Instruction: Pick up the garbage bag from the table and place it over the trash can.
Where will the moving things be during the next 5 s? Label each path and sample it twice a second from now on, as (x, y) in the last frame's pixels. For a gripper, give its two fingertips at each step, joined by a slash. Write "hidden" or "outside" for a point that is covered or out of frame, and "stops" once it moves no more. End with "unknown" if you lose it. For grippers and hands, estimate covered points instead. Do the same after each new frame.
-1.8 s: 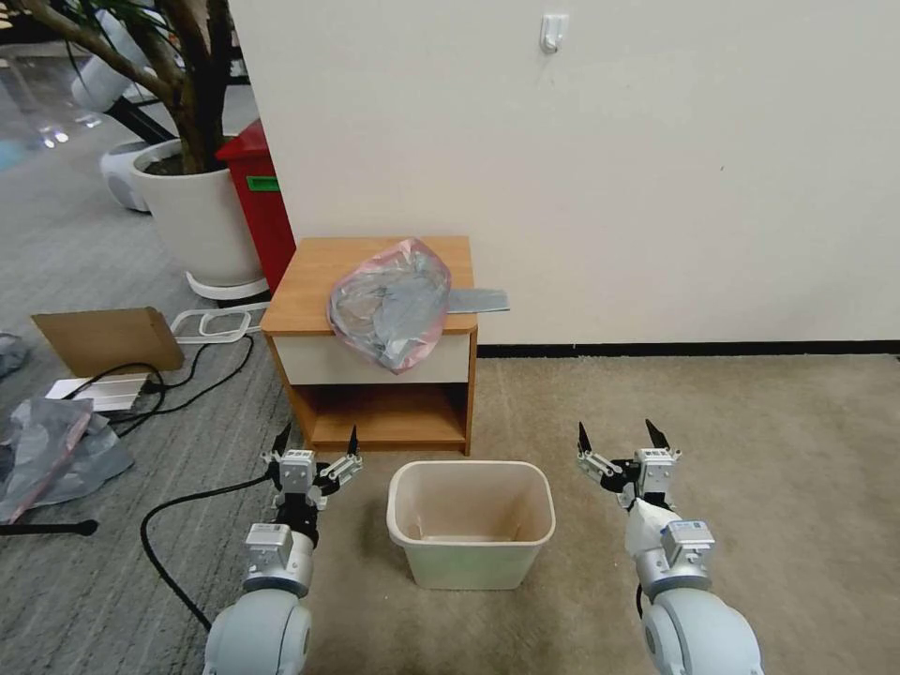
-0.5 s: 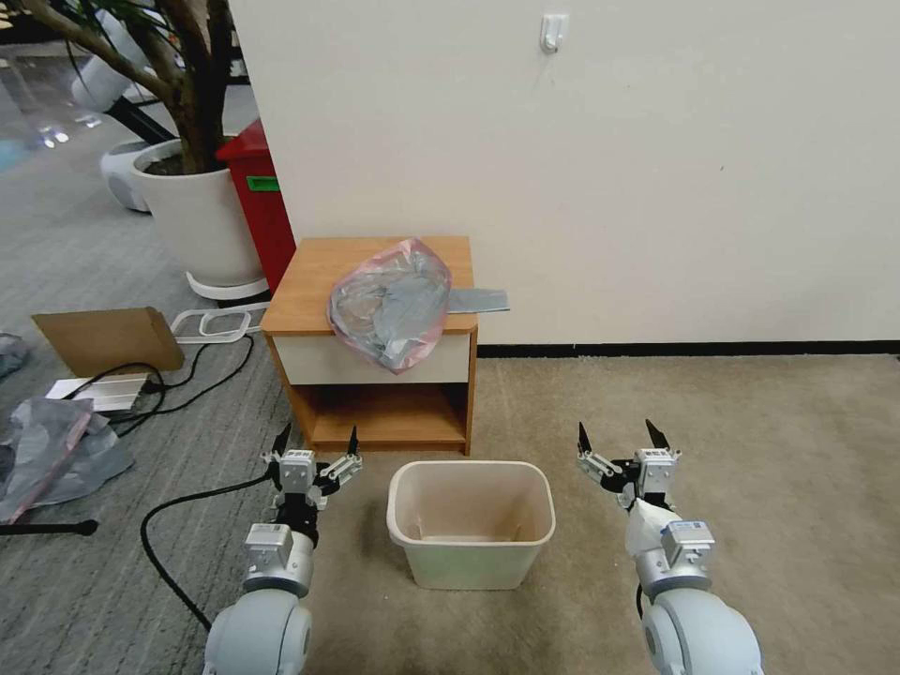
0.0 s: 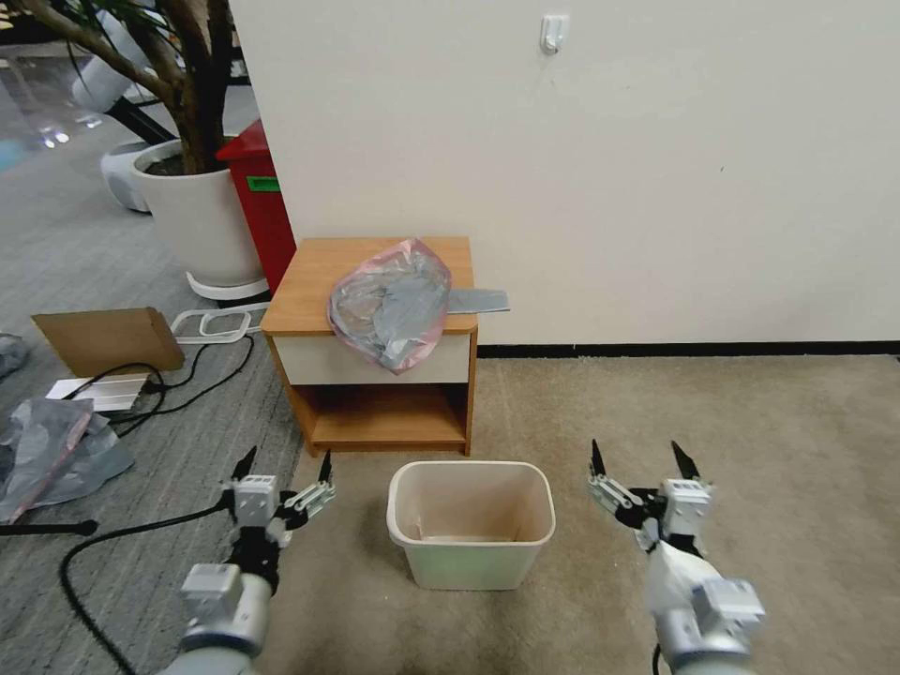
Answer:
gray garbage bag with pink rim: (398, 304) (398, 304) (398, 304) (398, 304) (398, 304) (400, 327) (404, 386) (408, 445) (412, 476) (416, 489) (420, 502)
robot's left gripper: (257, 449)/(330, 450) (204, 495)/(288, 495) (185, 508)/(271, 506) (174, 511)/(261, 509) (175, 515)/(263, 512) (176, 513)/(264, 511) (185, 496)/(272, 494) (188, 484)/(275, 483) (189, 481)/(276, 480) (193, 480)/(279, 479) (244, 465)/(322, 473)
robot's right gripper: (673, 446)/(595, 443) (646, 431)/(579, 425) (548, 361)/(527, 328) (508, 332)/(499, 294) (495, 314)/(490, 289) (491, 296)/(490, 290) (489, 324)/(489, 324) (464, 408)/(464, 408) (487, 467)/(486, 467) (514, 481)/(500, 467) (537, 490)/(504, 458)

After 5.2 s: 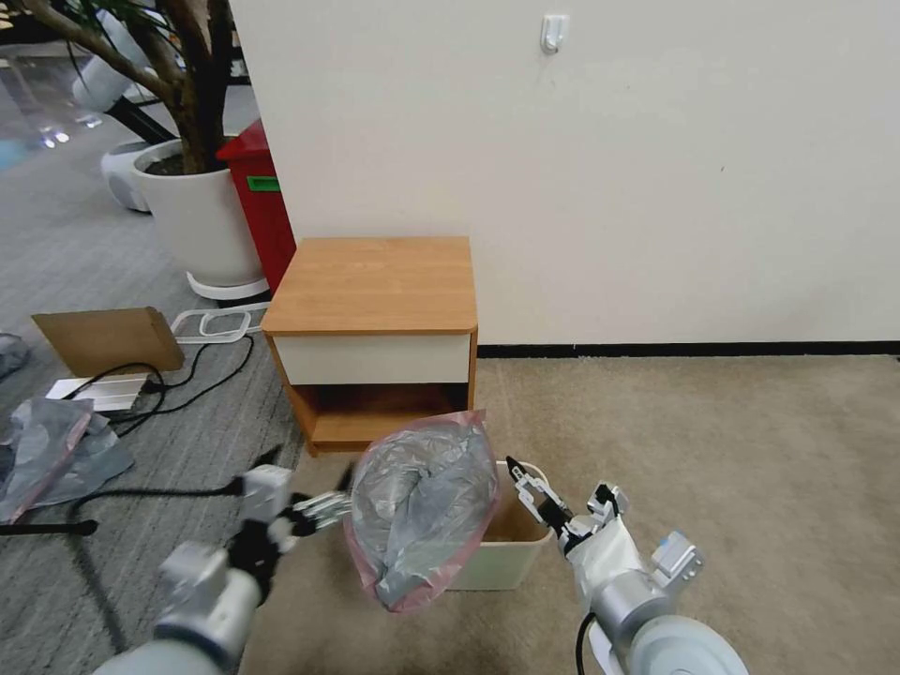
gray garbage bag with pink rim: (422, 508) (422, 508) (423, 508) (424, 507) (430, 506) (438, 507) (448, 511) (459, 509) (463, 504) stops
cream plastic trash can: (471, 523) (471, 523) (471, 523) (471, 523) (471, 523) (474, 523) (481, 524) (491, 515) stops
robot's left gripper: (293, 446)/(363, 461) (356, 464)/(414, 481) (365, 473)/(394, 480) (378, 479)/(405, 486) (386, 472)/(410, 478) (390, 490)/(414, 494) (398, 496)/(410, 498) (426, 476)/(429, 477) (426, 469)/(429, 470) (426, 473)/(429, 473) (422, 479)/(425, 479)
robot's right gripper: (546, 494)/(510, 461) (554, 490)/(517, 456) (561, 492)/(525, 457) (560, 492)/(522, 458) (564, 493)/(526, 459) (565, 493)/(527, 460) (564, 487)/(526, 454) (553, 451)/(501, 445) (546, 446)/(504, 445) (530, 438)/(519, 438) (539, 423)/(539, 423)

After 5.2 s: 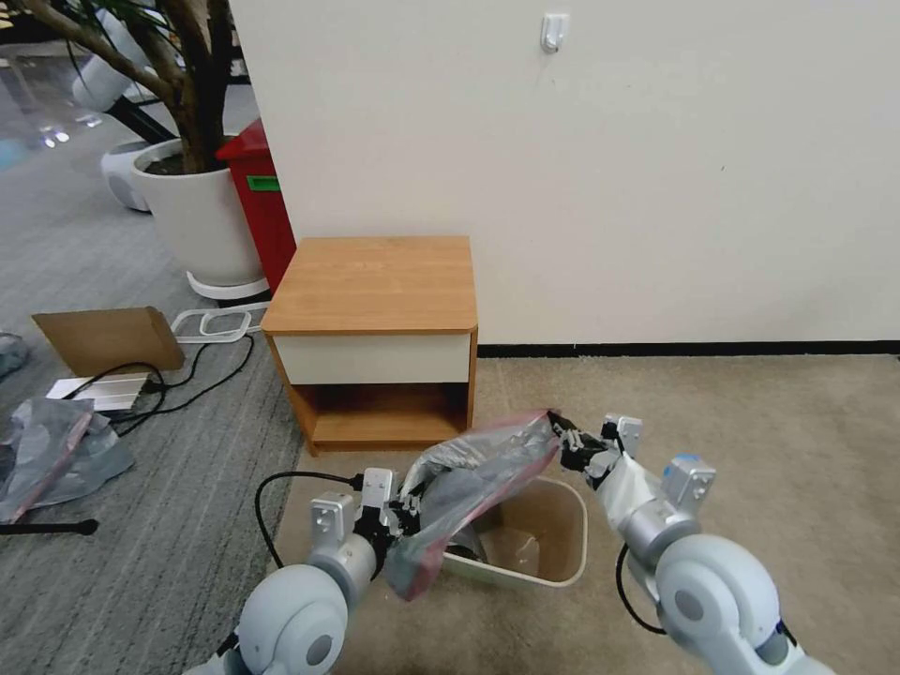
gray garbage bag with pink rim: (463, 499) (471, 505) (467, 494) (460, 479) (462, 469) (470, 468) (475, 470) (472, 465) (465, 450) (461, 436) (459, 434)
cream plastic trash can: (492, 515) (487, 514) (482, 500) (476, 483) (479, 473) (487, 472) (491, 474) (484, 472) (469, 464) (459, 455) (456, 450)
robot's left gripper: (421, 482)/(424, 482) (418, 472)/(420, 472) (411, 468)/(413, 467) (404, 452)/(407, 451) (409, 439)/(411, 439) (416, 439)/(418, 438) (420, 440)/(422, 440) (418, 444)/(420, 444) (396, 439)/(399, 438) (387, 439)/(390, 438) (385, 438)/(387, 437)
robot's right gripper: (551, 415)/(551, 415) (582, 443)/(582, 443) (593, 441)/(580, 437) (531, 472)/(486, 463) (513, 487)/(458, 481) (491, 487)/(447, 480) (470, 483)/(455, 480) (463, 483)/(463, 483) (492, 469)/(492, 469) (527, 446)/(527, 446) (538, 444)/(531, 442)

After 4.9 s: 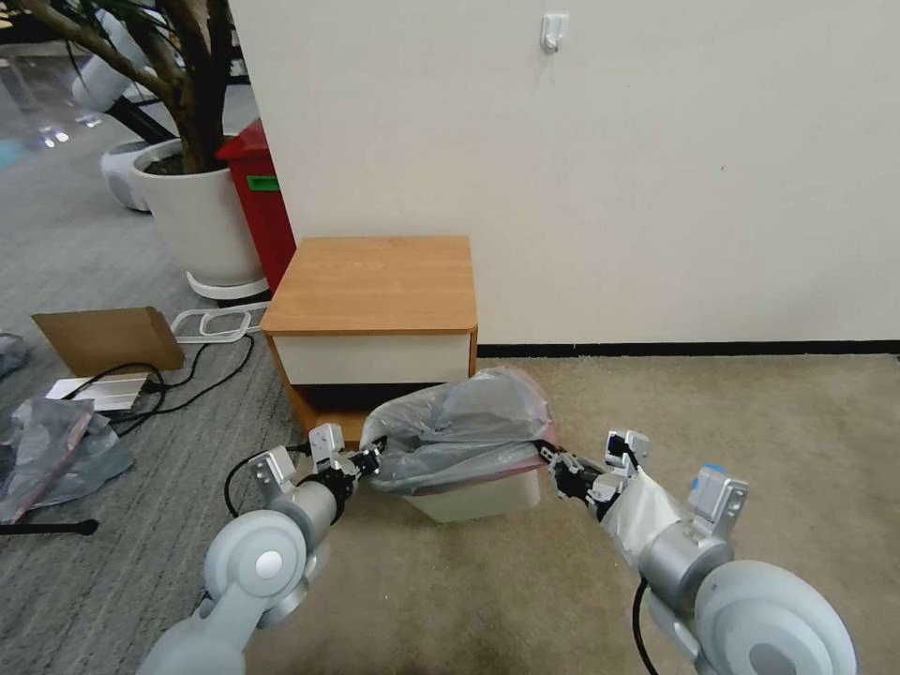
gray garbage bag with pink rim: (460, 433) (461, 435) (471, 434) (475, 433) (477, 429) stops
cream plastic trash can: (456, 450) (457, 451) (464, 448) (469, 445) (474, 443) (479, 443) stops
robot's left gripper: (384, 438)/(386, 437) (385, 437)/(387, 436) (393, 429)/(395, 428) (397, 429)/(399, 428) (400, 428)/(402, 427) (402, 433)/(404, 432) stops
robot's right gripper: (538, 442)/(535, 441) (561, 430)/(528, 423) (570, 379)/(523, 360) (557, 397)/(520, 372) (542, 388)/(526, 376) (535, 379)/(534, 378) (542, 375)/(540, 374) (544, 381)/(529, 369) (540, 376)/(534, 371) (543, 373)/(542, 372) (562, 382)/(562, 381)

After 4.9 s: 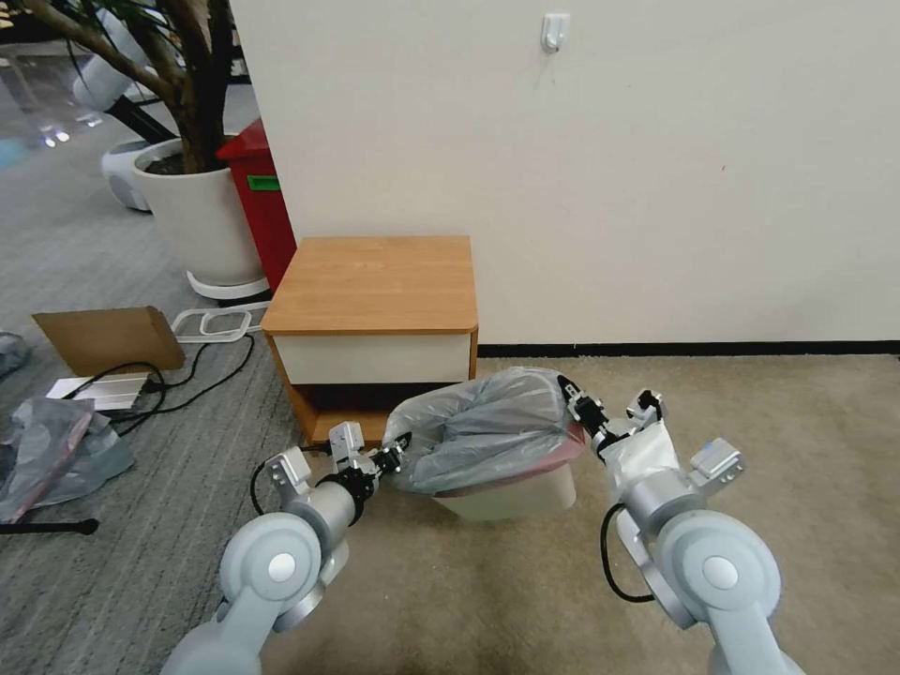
gray garbage bag with pink rim: (484, 432) (482, 427) (479, 426) (476, 427) (477, 427) (469, 431) (448, 446) (432, 459) (439, 462) (451, 466) (463, 466)
cream plastic trash can: (482, 444) (479, 440) (476, 437) (473, 435) (470, 430) (464, 435) (445, 449) (432, 460) (439, 463) (450, 466) (461, 467)
robot's left gripper: (409, 434)/(410, 433) (409, 428)/(411, 426) (399, 423)/(401, 421) (397, 423)/(399, 422) (398, 419)/(400, 418) (394, 418)/(396, 416) (366, 423)/(369, 422) (361, 413)/(364, 413) (369, 414)/(372, 415) (384, 411)/(387, 412) (394, 411)/(397, 412)
robot's right gripper: (561, 380)/(561, 380) (564, 398)/(564, 398) (572, 385)/(571, 385) (566, 408)/(565, 408) (576, 402)/(575, 402) (585, 400)/(574, 395) (604, 339)/(570, 329) (395, 417)/(381, 439) (397, 437)/(397, 437) (417, 437)/(416, 437) (428, 439)/(428, 439)

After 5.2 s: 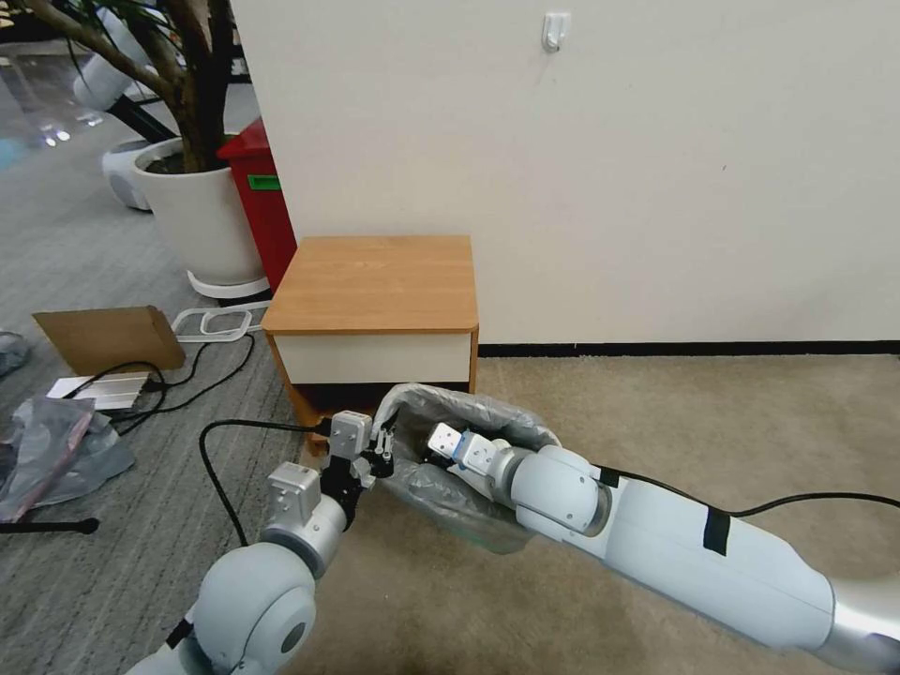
gray garbage bag with pink rim: (467, 465) (476, 468) (487, 474) (493, 483) (496, 491) (491, 493) (481, 491) (479, 490) (483, 501) (486, 534) (482, 560)
cream plastic trash can: (465, 467) (476, 469) (486, 475) (491, 484) (494, 492) (490, 495) (480, 493) (475, 491) (478, 501) (481, 535) (478, 558)
robot's left gripper: (395, 407)/(398, 407) (405, 407)/(408, 408) (414, 408)/(417, 409) (418, 414)/(420, 415) (420, 420)/(423, 421) (418, 423)/(421, 423) (413, 434)/(416, 434) (409, 445)/(411, 444) (408, 460)/(410, 459) (407, 513)/(410, 513) (404, 526)/(406, 525)
robot's right gripper: (430, 443)/(430, 443) (439, 440)/(439, 440) (442, 443)/(441, 444) (446, 448)/(446, 448) (447, 452)/(447, 452) (443, 458)/(443, 458) (434, 457)/(433, 458) (436, 452)/(436, 452) (494, 397)/(492, 398) (667, 386)/(624, 390) (706, 388)/(632, 390)

